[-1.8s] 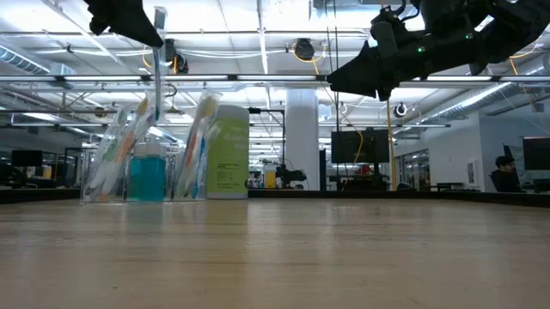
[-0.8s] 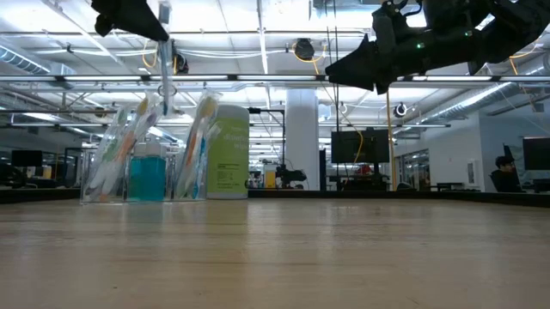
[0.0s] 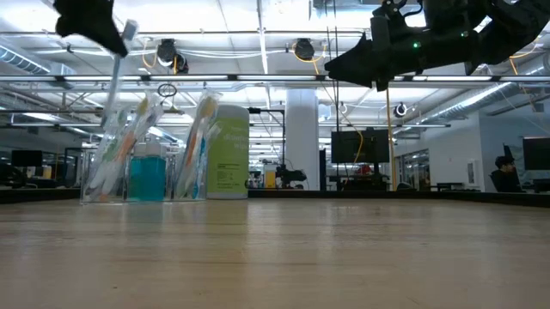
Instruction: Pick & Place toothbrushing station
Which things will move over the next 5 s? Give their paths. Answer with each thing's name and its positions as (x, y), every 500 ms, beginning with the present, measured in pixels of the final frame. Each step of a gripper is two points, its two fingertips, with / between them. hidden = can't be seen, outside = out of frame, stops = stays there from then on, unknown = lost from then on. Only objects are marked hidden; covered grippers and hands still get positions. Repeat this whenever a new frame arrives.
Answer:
wrapped blue toothbrush: (118, 76) (108, 126) (103, 141) (104, 142) (104, 142) (103, 142) (102, 138) stops
robot's left gripper: (129, 55)/(130, 54) (121, 106)/(122, 106) (104, 131)/(109, 129) (112, 128)/(116, 126) (113, 127)/(117, 126) (109, 129)/(119, 126) (129, 83)/(138, 74) (154, 30)/(160, 19) (190, 1)/outside (203, 20)/(208, 15) (204, 41)/(210, 39)
robot's right gripper: (324, 68)/(328, 75) (324, 68)/(328, 75) (324, 68)/(328, 75) (325, 75)/(329, 82) (326, 78)/(330, 85) (325, 75)/(329, 82) (325, 75)/(329, 83) (326, 81)/(330, 89) (327, 77)/(329, 86) (355, 85)/(359, 92) (496, 150)/(513, 157)

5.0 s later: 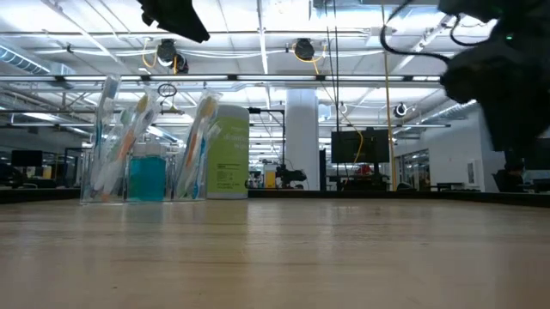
wrapped gray toothbrush: hidden hidden hidden hidden hidden hidden (433, 119) (338, 74) (320, 57) (314, 55) (306, 55)
robot's left gripper: (204, 41)/(210, 39) (203, 42)/(209, 40) (207, 40)/(212, 37) (210, 38)/(215, 34) (210, 38)/(215, 34) (210, 38)/(215, 34) (211, 37)/(215, 33) (222, 40)/(225, 33) (294, 39)/(299, 31) (320, 35)/(324, 22) (319, 45)/(323, 33)
robot's right gripper: (496, 150)/(513, 157) outside outside outside outside outside (388, 82)/(388, 84) (338, 29)/(338, 30) (318, 30)/(318, 31) (318, 29)/(318, 30) (306, 25)/(305, 26)

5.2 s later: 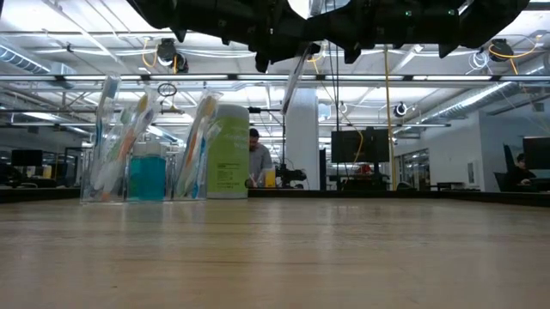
wrapped gray toothbrush: (303, 56) (304, 54) (280, 50) (240, 44) (217, 49) (207, 62) (196, 75) (191, 90) (195, 113) (199, 126) (200, 132)
robot's left gripper: (318, 47)/(323, 35) (320, 43)/(322, 37) (317, 47)/(318, 45) (264, 30)/(265, 29) (218, 43)/(219, 43) (210, 56)/(212, 55) (204, 62)/(205, 62) (201, 82)/(203, 82) (210, 97)/(212, 97) (212, 110)/(213, 110) (215, 115)/(217, 115)
robot's right gripper: (306, 24)/(305, 25) (306, 24)/(305, 26) (306, 30)/(305, 37) (325, 46)/(326, 54) (325, 47)/(326, 55) (324, 42)/(325, 50) (323, 38)/(324, 46) (323, 35)/(324, 43) (322, 30)/(324, 39) stops

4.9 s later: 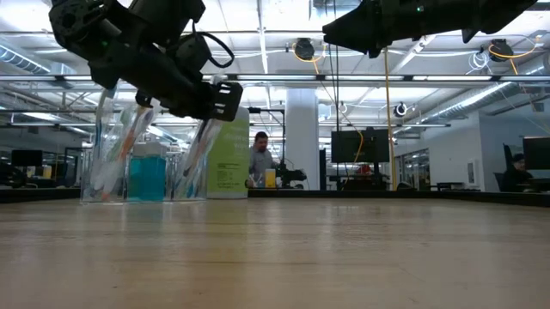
wrapped gray toothbrush: (201, 130) (197, 137) (195, 141) (193, 144) stops
robot's left gripper: (215, 113)/(217, 114) (207, 112)/(216, 112) (204, 85)/(214, 84) (207, 107)/(209, 107) (200, 104)/(212, 103) (186, 51)/(193, 45) (137, 17)/(138, 6) outside (122, 24)/(109, 13) (137, 53)/(128, 44) (140, 66)/(132, 57)
robot's right gripper: (322, 31)/(324, 39) (322, 31)/(324, 40) (322, 31)/(324, 40) (322, 31)/(324, 40) (322, 31)/(324, 40) (323, 32)/(324, 41) (348, 18)/(346, 24) (389, 15)/(388, 16) (410, 42)/(410, 42) (413, 63)/(413, 63) (408, 82)/(408, 82)

